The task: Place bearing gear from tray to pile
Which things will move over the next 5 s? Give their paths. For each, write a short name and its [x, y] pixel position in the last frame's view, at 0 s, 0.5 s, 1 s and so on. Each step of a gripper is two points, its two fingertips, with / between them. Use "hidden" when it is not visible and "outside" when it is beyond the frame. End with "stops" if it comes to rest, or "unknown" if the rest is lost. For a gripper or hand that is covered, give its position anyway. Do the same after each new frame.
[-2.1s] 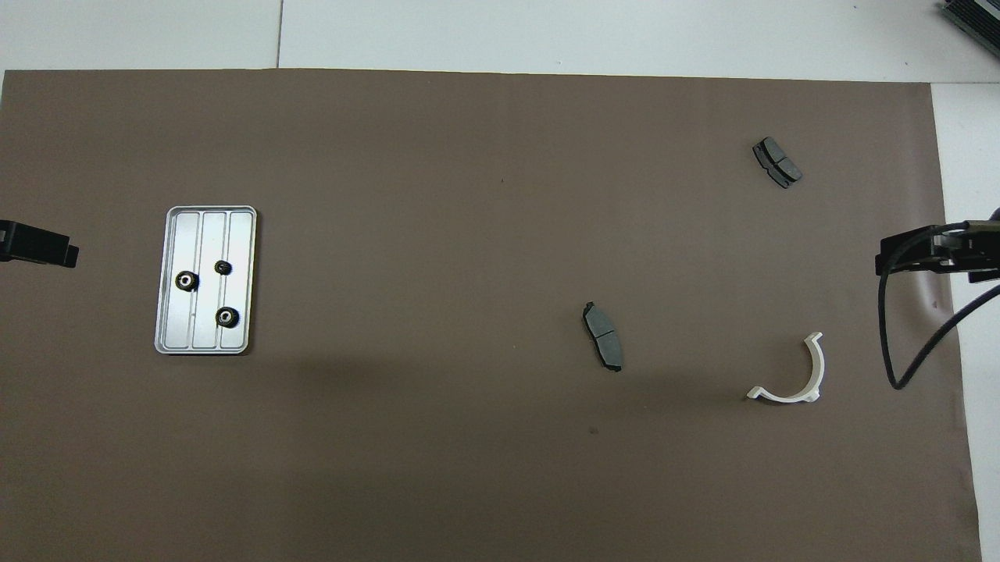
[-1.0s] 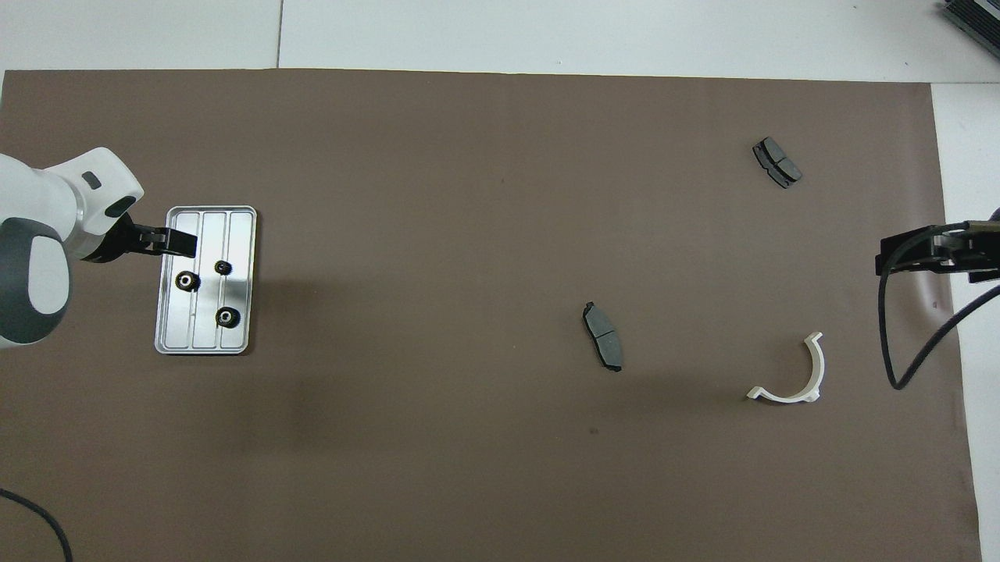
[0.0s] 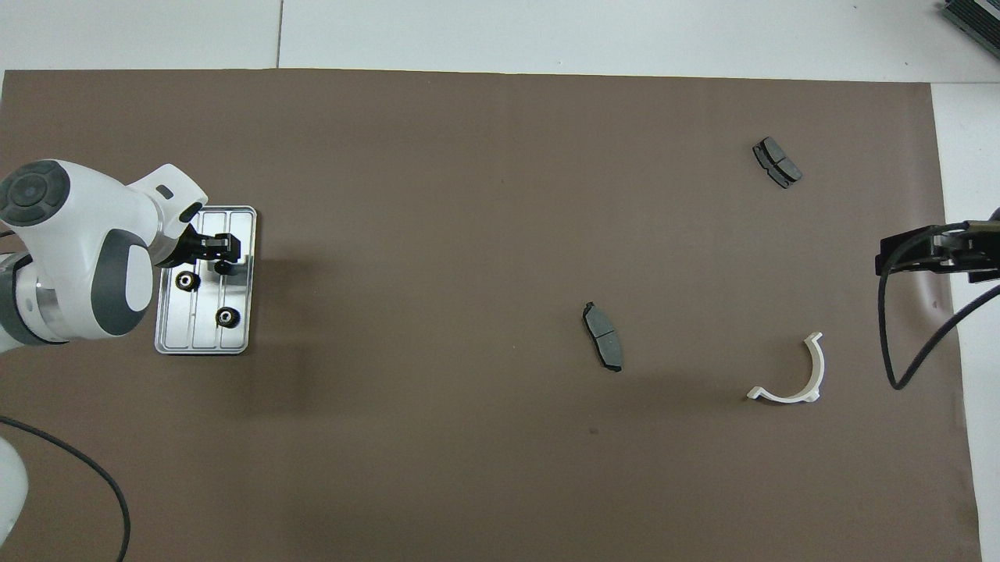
small black bearing gear: [223, 267] [223, 267] [223, 264] [230, 247] [303, 231] hidden hidden hidden [453, 281] stops
robot's left gripper: [232, 253]/[193, 255] [234, 262]/[206, 264] [229, 263]/[214, 264] [218, 243]/[203, 244] [332, 231]/[317, 234] [441, 266]/[426, 267] [474, 270]/[441, 272] [411, 222]/[354, 231] [267, 232]/[207, 238] [240, 283]/[185, 296] [240, 298]/[194, 318]
robot's right gripper: [972, 271]/[884, 264] [972, 271]/[884, 264] [972, 271]/[884, 264] [972, 271]/[884, 264] [972, 271]/[884, 264] [972, 271]/[884, 264] [972, 271]/[884, 264] [972, 271]/[884, 264] [972, 271]/[884, 264] [897, 268]/[814, 267] [622, 290]/[552, 288]

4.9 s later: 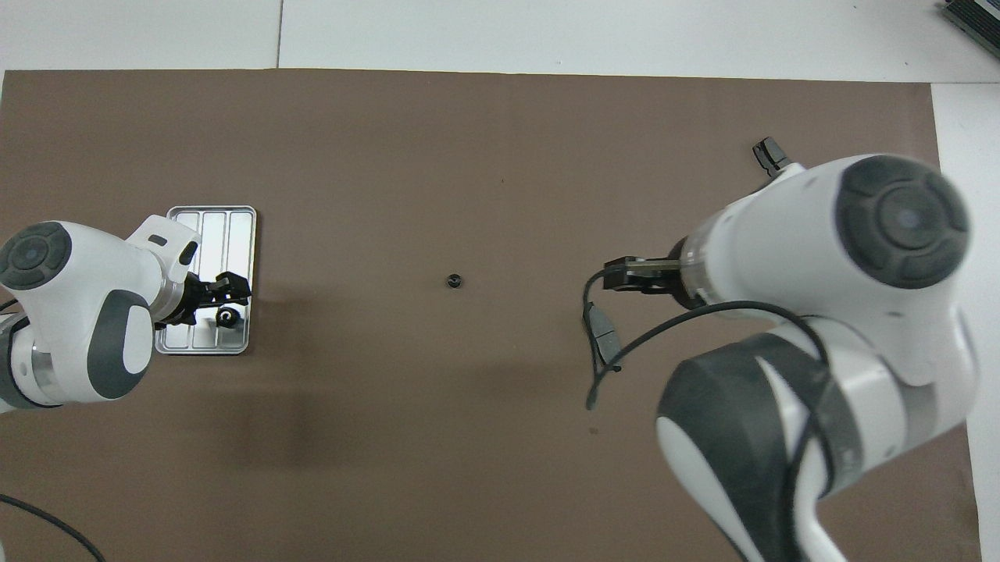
black bearing gear with silver centre: [227, 317] [227, 317] [227, 317] [222, 301] [209, 269] [221, 253] [226, 243] [217, 227] [281, 232] hidden hidden
robot's left gripper: [240, 296]/[191, 314] [239, 303]/[202, 320] [237, 306]/[211, 318] [234, 307]/[216, 316] [218, 261]/[198, 269] [232, 248]/[211, 255] [235, 236]/[214, 243] [224, 218]/[202, 225] [284, 220]/[262, 226] [416, 260]/[394, 263] [465, 287]/[445, 289]
robot's right gripper: [700, 284]/[625, 281] [542, 292]/[481, 291] [486, 290]/[432, 291] [477, 274]/[427, 279] [476, 280]/[436, 285] [471, 284]/[441, 287] [469, 284]/[442, 288] [464, 281]/[452, 283] [520, 246]/[506, 247] [657, 193]/[644, 195] [667, 178]/[655, 180]

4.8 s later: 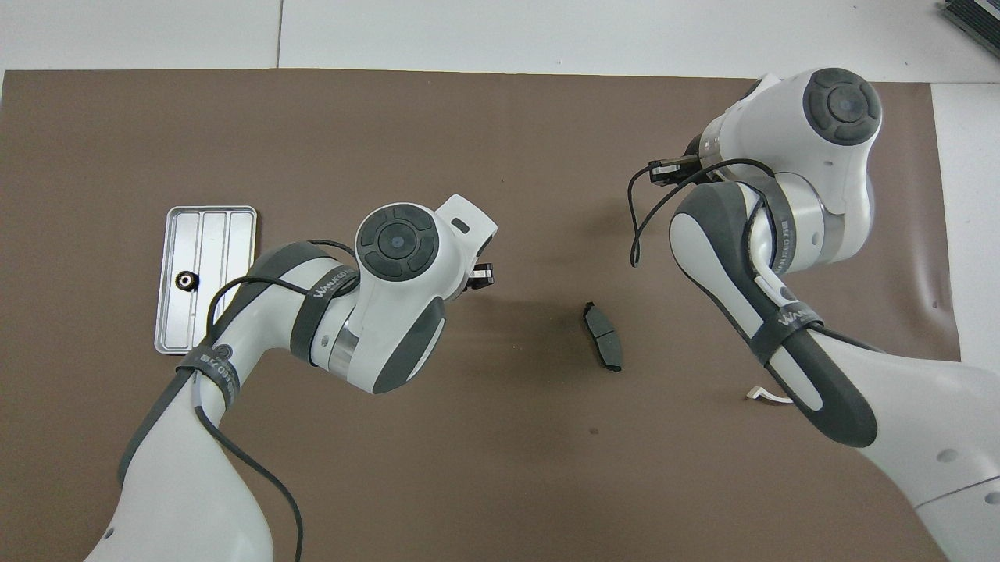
robot's left gripper: [460, 282]/[439, 284] [477, 303]/[456, 304] [488, 296]/[436, 300] [351, 217]/[295, 231] [204, 229]/[146, 230] [206, 259]/[163, 260] [200, 261]/[173, 263] [188, 262]/[186, 262] [195, 263]/[172, 266] [204, 277]/[170, 283] [203, 284]/[175, 290]
robot's right gripper: [677, 177]/[664, 178] [670, 175]/[658, 177] [681, 179]/[666, 182] [683, 169]/[629, 171] [570, 217]/[512, 218] [492, 284]/[438, 288] [490, 311]/[437, 317] [485, 303]/[438, 308] [482, 304]/[442, 308] [476, 304]/[453, 306] [483, 294]/[463, 296]

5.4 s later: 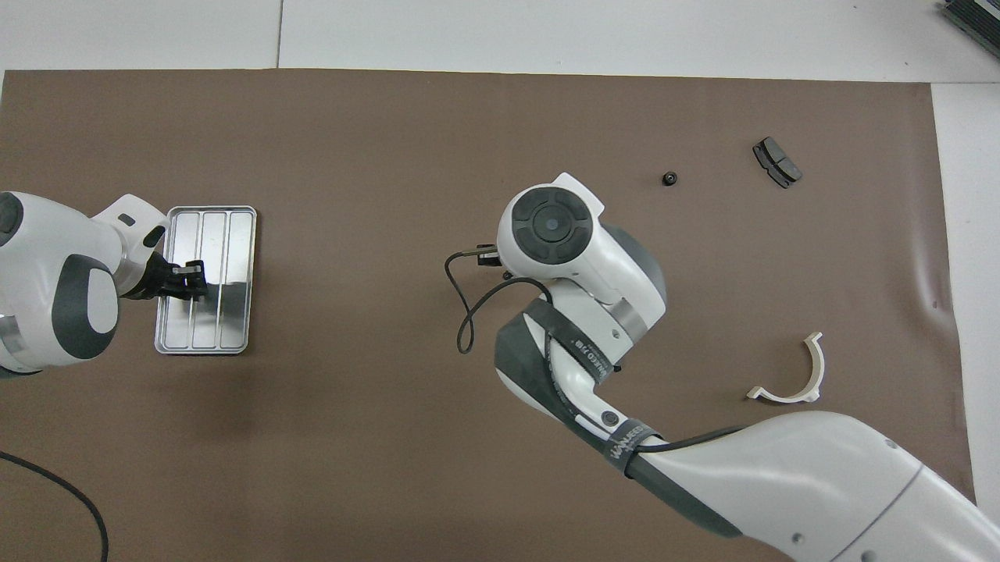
black bearing gear with silver centre: [186, 287] [194, 254] [275, 240] hidden hidden [472, 290] hidden hidden hidden hidden hidden
robot's left gripper: [199, 285]/[180, 289] [206, 255]/[186, 259] [367, 256]/[348, 264] [478, 286]/[459, 291] [498, 280]/[448, 292] [383, 189]/[332, 218] [215, 184]/[149, 199] [118, 239]/[34, 240] [128, 262]/[44, 260] stops
robot's right gripper: [536, 256]/[515, 257] [683, 217]/[662, 221] [768, 228]/[750, 235] [764, 228]/[743, 236] [768, 212]/[717, 226] [676, 222]/[617, 225] [551, 274]/[490, 274] [511, 292]/[456, 295] [499, 288]/[445, 292] [496, 291]/[453, 295] [487, 294]/[466, 295]

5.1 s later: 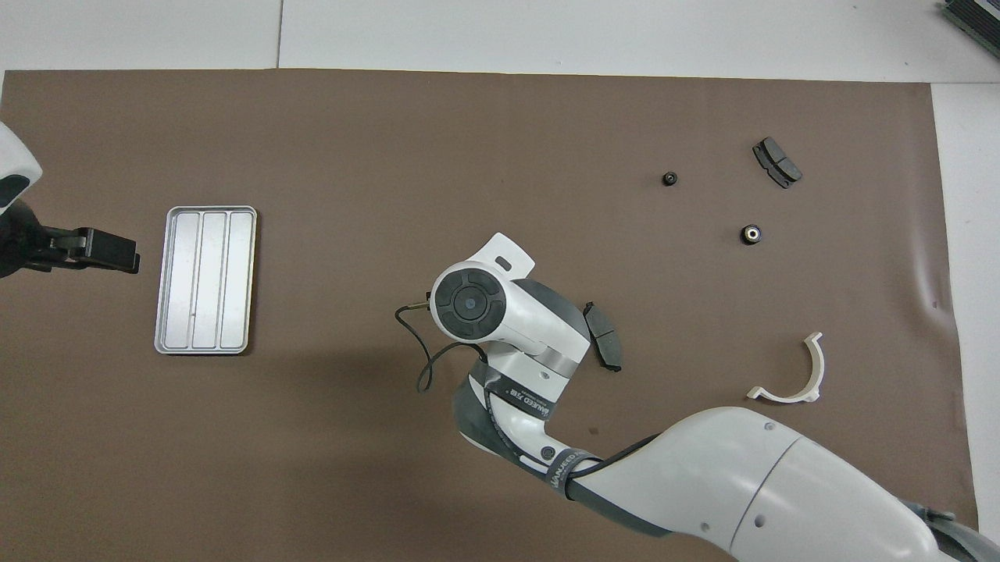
robot's right gripper: [486, 294]/[467, 295] [496, 278]/[476, 279] [608, 251]/[585, 252] [713, 258]/[693, 262] [719, 275]/[700, 279] [714, 278]/[693, 282] [741, 265]/[688, 273] [788, 244]/[726, 253] [858, 265]/[784, 266] [951, 269]/[865, 261] [950, 269]/[865, 261]

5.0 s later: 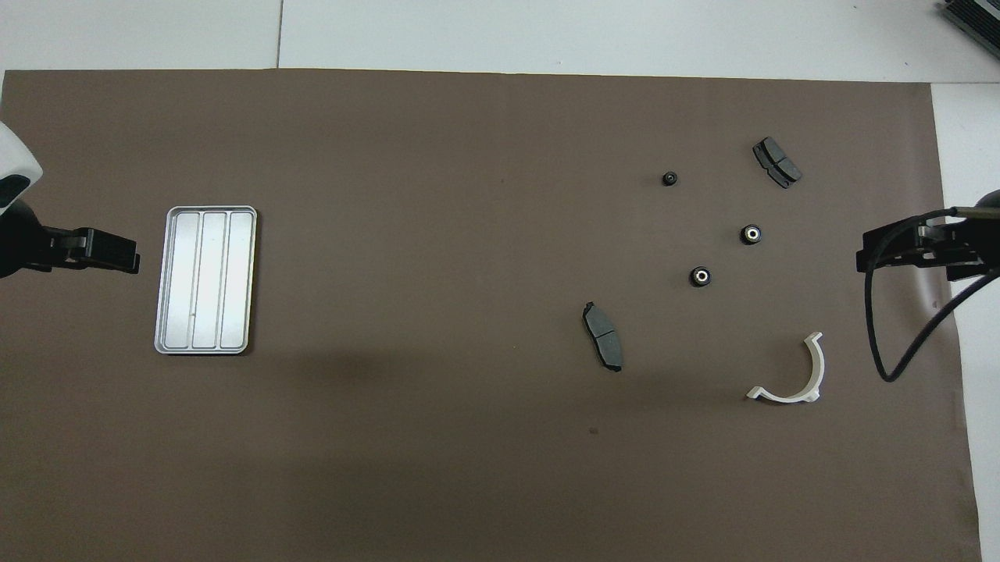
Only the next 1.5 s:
robot's right gripper: [950, 269]/[865, 261] [965, 265]/[879, 255] [960, 265]/[874, 256] [975, 267]/[889, 256]

